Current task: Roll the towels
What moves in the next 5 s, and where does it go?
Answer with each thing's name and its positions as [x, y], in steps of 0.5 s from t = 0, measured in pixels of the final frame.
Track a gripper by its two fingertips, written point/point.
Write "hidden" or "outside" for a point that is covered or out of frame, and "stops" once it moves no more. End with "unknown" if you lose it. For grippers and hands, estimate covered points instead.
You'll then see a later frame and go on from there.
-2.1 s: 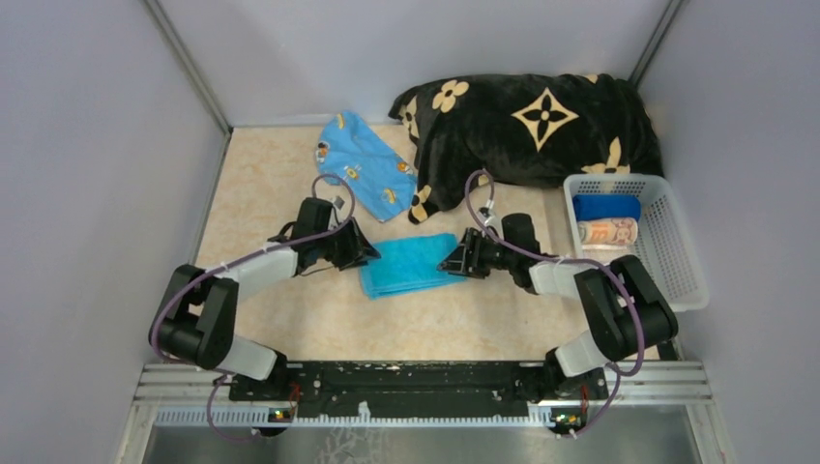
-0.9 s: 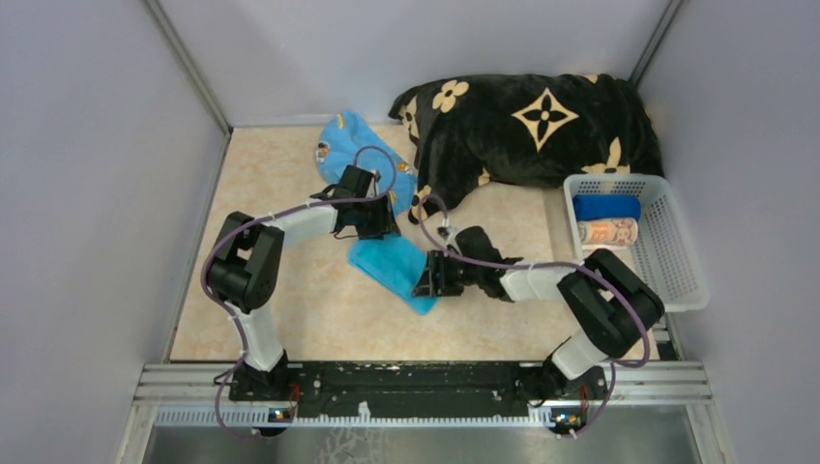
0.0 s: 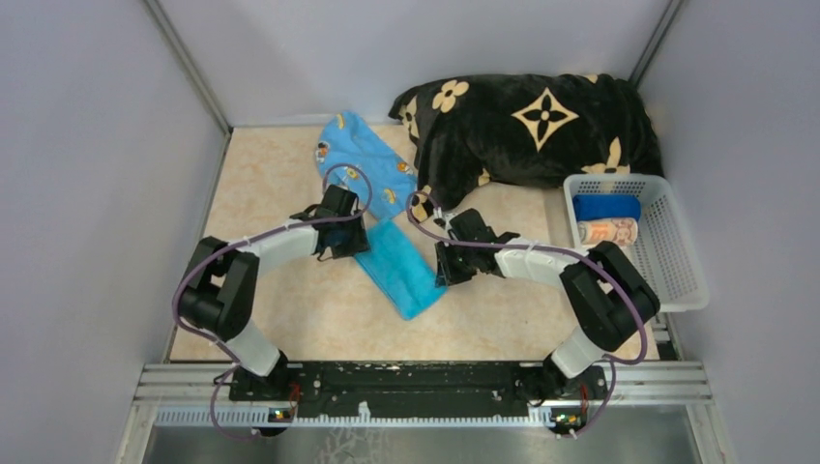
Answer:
robot's left gripper: [353, 252]/[369, 248] [382, 234]/[398, 234] [368, 232]/[386, 232] [382, 282]/[392, 281] [381, 264]/[397, 264] [344, 286]/[362, 279] [339, 292]/[357, 282] [347, 299]/[363, 288] [352, 300]/[367, 287] [352, 300]/[366, 286] [368, 295]/[370, 293]
robot's right gripper: [436, 284]/[440, 282] [412, 319]/[415, 318] [425, 285]/[433, 282] [420, 248]/[426, 247] [434, 256]/[442, 255] [395, 290]/[408, 276] [386, 318]/[395, 301] [392, 312]/[394, 307] [387, 319]/[387, 318] [389, 316]/[389, 316] [393, 315]/[394, 315]

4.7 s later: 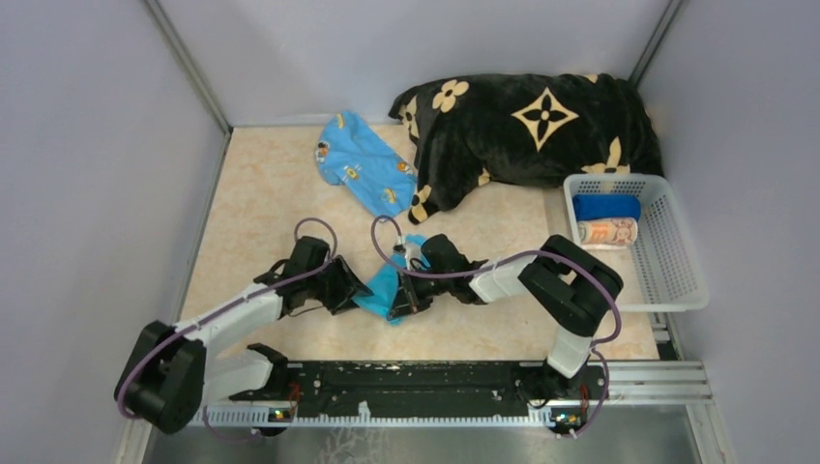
turquoise towel: [398, 278] [404, 278] [407, 277] [408, 276] [410, 275] [413, 273] [417, 273] [416, 271] [412, 273] [402, 278] [402, 280]
robot's left gripper: [360, 304]/[372, 293] [361, 292]/[372, 283] [346, 302]/[364, 290] [354, 316]/[372, 306] [367, 301]/[380, 292] [377, 291]/[390, 283] [378, 290]/[390, 283] [378, 288]/[387, 282] [358, 284]/[374, 273] [342, 302]/[361, 288] [358, 303]/[373, 288]
robot's right gripper: [388, 316]/[389, 315] [397, 314]/[397, 314] [400, 312]/[400, 312] [401, 312]/[402, 312] [402, 308]/[404, 309] [389, 291]/[402, 284] [396, 310]/[407, 298] [400, 309]/[410, 295] [402, 303]/[403, 302] [385, 303]/[386, 303] [393, 306]/[394, 306]

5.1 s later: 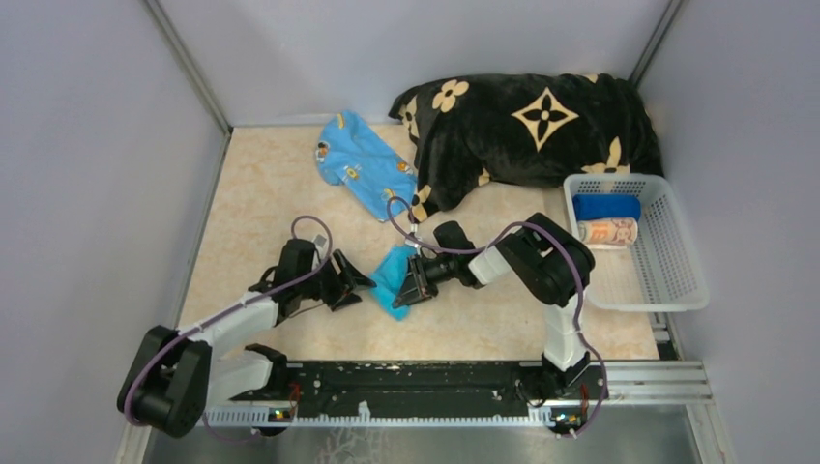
robot's left gripper: [361, 297]/[375, 284] [369, 291]/[379, 281] [371, 288]/[382, 279] [371, 287]/[383, 278] [355, 280]/[373, 266] [357, 301]/[373, 287] [371, 288]/[382, 278] [372, 287]/[383, 277] [370, 285]/[385, 272] [356, 293]/[374, 277] [372, 291]/[382, 280]
robot's right gripper: [394, 305]/[395, 305] [399, 298]/[408, 297] [385, 308]/[401, 290] [392, 309]/[404, 292] [388, 302]/[393, 296] [386, 303]/[388, 303] [392, 294]/[407, 286] [385, 302]/[399, 285] [395, 295]/[399, 287] [391, 300]/[395, 295] [394, 300]/[399, 300]

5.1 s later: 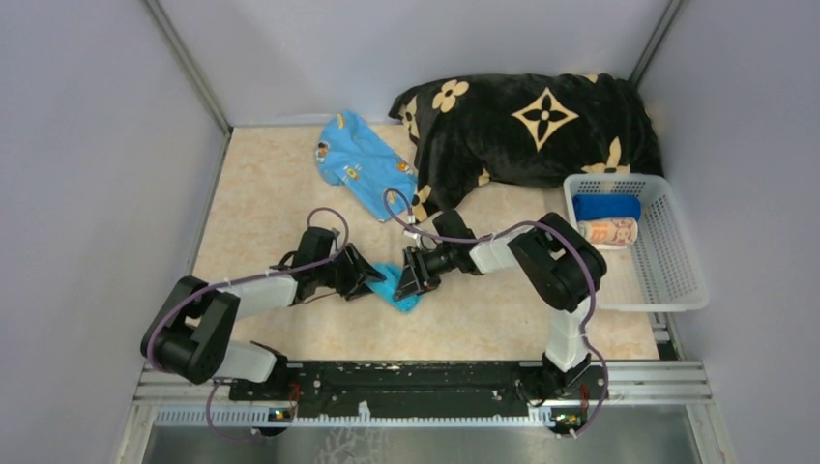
turquoise towel: [395, 287] [395, 288] [395, 287] [396, 285] [399, 283] [399, 284] [407, 282] [468, 260] [581, 239] [620, 263] [618, 271]
robot's left gripper: [374, 289]/[385, 279] [379, 287]/[391, 277] [381, 286]/[393, 276] [373, 286]/[389, 273] [381, 283]/[391, 273] [386, 280]/[396, 271] [369, 273]/[386, 259] [323, 233]/[346, 220] [300, 217]/[329, 210] [299, 224]/[328, 216] [294, 227]/[322, 217]
robot's right gripper: [394, 298]/[402, 297] [394, 292]/[411, 276] [390, 301]/[403, 281] [394, 295]/[403, 284] [393, 293]/[403, 284] [393, 296]/[407, 283] [401, 299]/[408, 293] [460, 261]/[470, 259] [588, 239]/[597, 246] [621, 264]/[627, 274] [612, 269]/[617, 278]

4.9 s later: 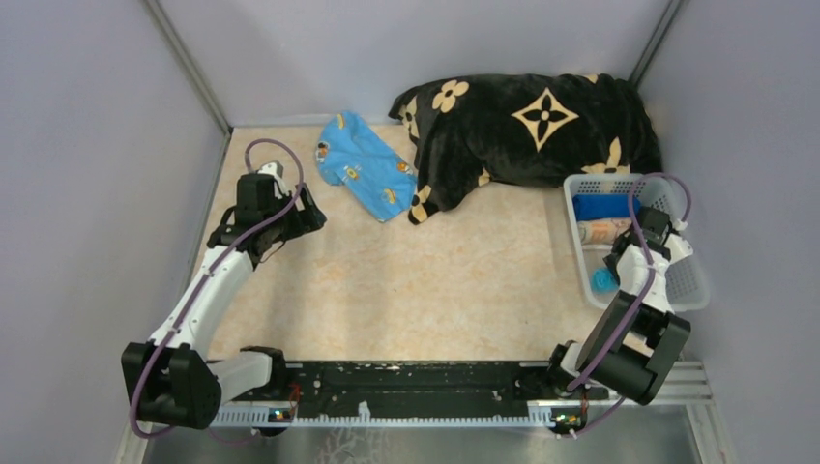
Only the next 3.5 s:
turquoise towel: [620, 274] [610, 259] [608, 250] stops
robot's left gripper: [295, 227]/[324, 218] [289, 229]/[317, 218] [287, 231]/[315, 220] [285, 232]/[313, 219] [285, 232]/[313, 220] [277, 216]/[306, 205] [243, 205]/[279, 197] [242, 217]/[279, 209]
robot's right gripper: [616, 273]/[621, 282] [599, 253]/[603, 262] [596, 240]/[601, 252] [591, 235]/[600, 259] [597, 228]/[606, 258] [610, 209]/[632, 242] [581, 191]/[620, 212] [580, 206]/[626, 221]

